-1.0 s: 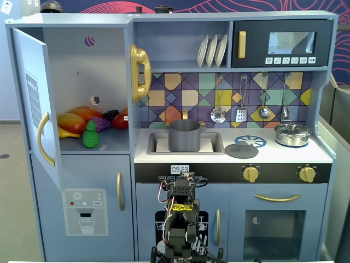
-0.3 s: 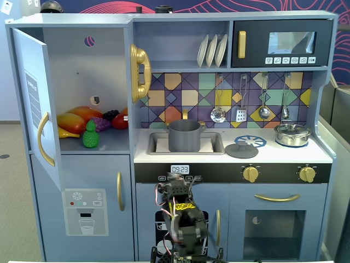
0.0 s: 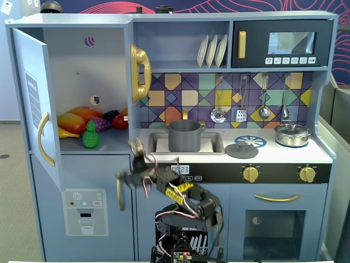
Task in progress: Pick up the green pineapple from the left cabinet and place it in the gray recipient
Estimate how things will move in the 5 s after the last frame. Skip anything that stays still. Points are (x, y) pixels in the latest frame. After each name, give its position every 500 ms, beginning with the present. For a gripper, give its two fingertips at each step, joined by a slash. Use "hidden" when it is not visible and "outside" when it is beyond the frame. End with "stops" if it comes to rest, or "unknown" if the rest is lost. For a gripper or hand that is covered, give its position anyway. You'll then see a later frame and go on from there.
green toy pineapple: (91, 135) (91, 135) (91, 135) (91, 135) (87, 133) (107, 113) (150, 100) hidden hidden (184, 135) hidden
black robot gripper: (121, 176)/(125, 175) (99, 156)/(102, 155) (85, 145)/(95, 142) (80, 140)/(98, 134) (78, 137)/(94, 133) (98, 119)/(113, 115) (153, 106)/(169, 104) (171, 108)/(190, 108) (171, 125)/(191, 125) (176, 162)/(189, 162) (178, 178)/(183, 178)

